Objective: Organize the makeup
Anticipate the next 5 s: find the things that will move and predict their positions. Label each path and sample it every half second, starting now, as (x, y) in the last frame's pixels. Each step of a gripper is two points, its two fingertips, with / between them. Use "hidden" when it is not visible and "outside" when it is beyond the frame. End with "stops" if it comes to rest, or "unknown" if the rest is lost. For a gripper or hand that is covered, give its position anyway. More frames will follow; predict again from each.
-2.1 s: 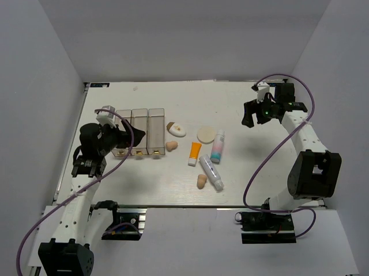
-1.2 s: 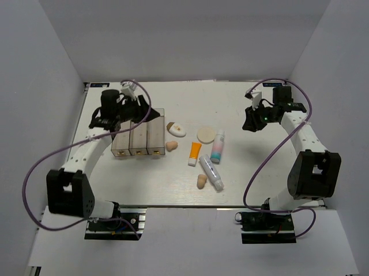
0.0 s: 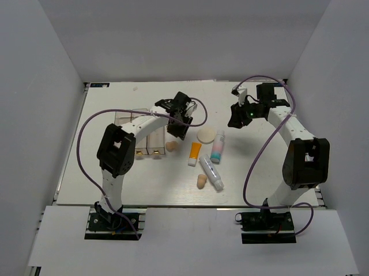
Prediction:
peach makeup sponge: (171, 146) (171, 146) hidden hidden hidden hidden (123, 140) hidden hidden (123, 140) (123, 140)
beige makeup sponge: (201, 181) (201, 181) (201, 181) (201, 181) (201, 181) (201, 181) (201, 181) (201, 181) (201, 181) (186, 168) (149, 145)
robot's left gripper: (178, 136)/(183, 139) (172, 140)/(180, 145) (175, 143)/(175, 143) (170, 109)/(170, 109) (127, 126)/(128, 126) (114, 135)/(123, 132) (122, 127)/(125, 126) (122, 138)/(133, 134) (117, 150)/(129, 144) (117, 152)/(129, 146) (116, 153)/(128, 147)
robot's right gripper: (228, 125)/(233, 121) (228, 128)/(233, 124) (228, 130)/(234, 125) (229, 132)/(234, 127) (223, 139)/(227, 132) (219, 147)/(224, 137) (216, 164)/(214, 152) (208, 185)/(200, 174) (201, 184)/(196, 178) (190, 174)/(189, 174) (145, 139)/(145, 138)

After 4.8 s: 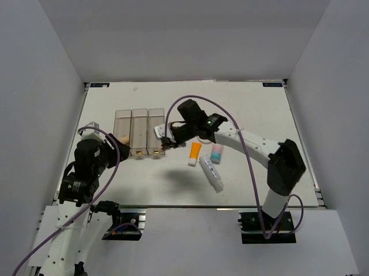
beige makeup sponge: (162, 148) (126, 139) (120, 137) (120, 137) (123, 136) hidden hidden hidden (123, 136) hidden hidden
orange tube with white cap: (194, 154) (194, 154) (194, 154) (194, 154) (194, 154) (194, 154) (194, 154) (194, 154) (193, 153) (183, 141) (167, 129)
robot's left gripper: (116, 152)/(128, 146) (110, 153)/(122, 147) (107, 154)/(119, 147) (110, 150)/(122, 143) (124, 141)/(126, 140) (154, 137)/(158, 136) (183, 141)/(194, 141) (187, 148)/(199, 151) (188, 149)/(199, 153) (190, 151)/(192, 152) (164, 123)/(166, 123)
robot's right gripper: (161, 148)/(161, 147) (129, 136)/(129, 135) (116, 132)/(116, 132) (117, 138)/(120, 129) (133, 114)/(133, 114) (205, 97)/(211, 94) (226, 124)/(237, 121) (229, 122)/(240, 120) (229, 123)/(240, 121) (229, 122)/(239, 121) (228, 125)/(237, 123)

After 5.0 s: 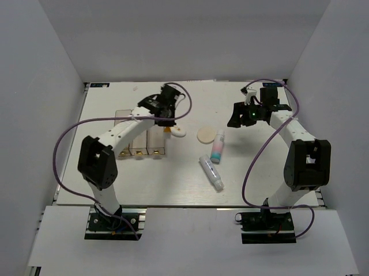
orange tube with white cap: (167, 129) (149, 129) (142, 132) (142, 135) (142, 135) (142, 135) hidden hidden hidden (142, 135) (142, 135)
white oval bottle with brown cap: (176, 129) (176, 129) (176, 129) (176, 129) (176, 129) (176, 129) (177, 129) (178, 129) (181, 128) (187, 117) (151, 125)
robot's left gripper: (167, 124)/(169, 125) (138, 125)/(142, 125) (133, 121)/(145, 120) (177, 111)/(184, 108) (179, 127)/(190, 120) (174, 130)/(187, 122) (171, 134)/(185, 126) (171, 135)/(184, 127) (174, 133)/(185, 127) (185, 121)/(198, 117) (145, 125)/(157, 119)
robot's right gripper: (228, 125)/(237, 123) (225, 126)/(234, 123) (224, 128)/(233, 124) (223, 129)/(229, 127) stops

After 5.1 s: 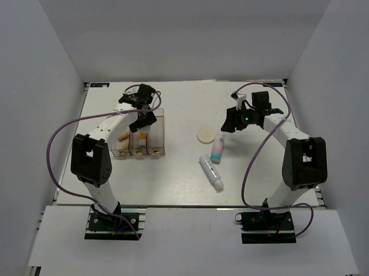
white oval bottle with brown cap: (144, 126) (137, 132) (139, 136) (139, 140) (139, 141) (139, 141) hidden (139, 141) stops
pink and teal bottle: (217, 147) (217, 147) (217, 147) (217, 147) (217, 147) (216, 148) (219, 148) (190, 131) (163, 124) (158, 126) (156, 133)
long white bottle: (211, 172) (211, 172) (211, 172) (211, 172) (211, 172) (209, 173) (206, 175) stops
robot's left gripper: (137, 130)/(149, 124) (128, 134)/(141, 130) (128, 133)/(143, 129) (140, 122)/(141, 121) (139, 140)/(152, 133) (137, 141)/(150, 133) (136, 147)/(149, 139) (138, 159)/(149, 150) (134, 168)/(145, 158) (134, 170)/(144, 160) (138, 165)/(148, 154)
robot's right gripper: (221, 129)/(229, 126) (222, 129)/(229, 126) (221, 129)/(229, 125) (221, 131)/(224, 129) (217, 141)/(227, 141) (212, 145)/(223, 146) (214, 145)/(222, 146) (196, 125)/(202, 122) (154, 125)/(159, 123) (152, 123)/(158, 121) (150, 126)/(158, 123)

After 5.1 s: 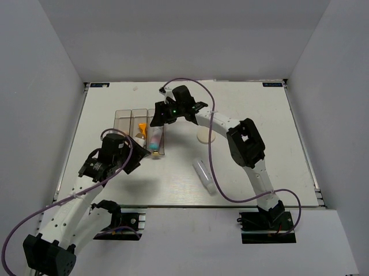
long white bottle: (204, 175) (204, 175) (204, 175) (204, 175) (207, 175) (186, 147) (163, 127) (156, 129) (156, 130) (152, 129) (152, 129)
robot's left gripper: (140, 163)/(149, 153) (166, 150)/(167, 149) (170, 151)/(182, 144) (150, 153)/(162, 145) (142, 158)/(154, 150) (138, 159)/(150, 150) (134, 161)/(145, 152) (133, 163)/(144, 153) (134, 163)/(146, 153) (136, 159)/(148, 149) (136, 159)/(147, 149)
robot's right gripper: (151, 125)/(158, 122) (185, 104)/(185, 104) (202, 162)/(211, 154) (196, 171)/(204, 163) (199, 173)/(205, 167) (181, 145)/(185, 139) (153, 124)/(159, 121) (149, 121)/(155, 119) (151, 124)/(159, 121) (162, 111)/(169, 108) (201, 119)/(207, 118)

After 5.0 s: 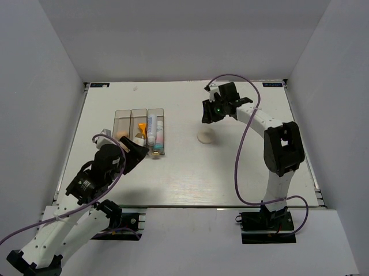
round cream powder puff: (206, 135) (206, 135) (206, 135) (206, 135) (198, 130) (182, 119) (171, 123) (167, 126) (158, 124) (138, 118) (121, 118)
robot's left gripper: (137, 158)/(148, 149) (137, 158)/(148, 148) (137, 158)/(149, 148) (137, 158)/(149, 148) (136, 157)/(148, 147) (141, 143)/(152, 135) (152, 139)/(165, 129) (162, 131)/(162, 130) (159, 129)/(159, 129) (134, 122)/(134, 122) (118, 117)/(118, 117)
robot's right gripper: (202, 121)/(207, 119) (208, 122)/(213, 120) (211, 131)/(215, 129) (211, 133)/(213, 132) (207, 129)/(207, 129) (186, 116)/(186, 116) (175, 120)/(175, 120) (170, 122)/(170, 122) (168, 125)/(174, 120) (180, 127)/(188, 123) (194, 131)/(203, 128)

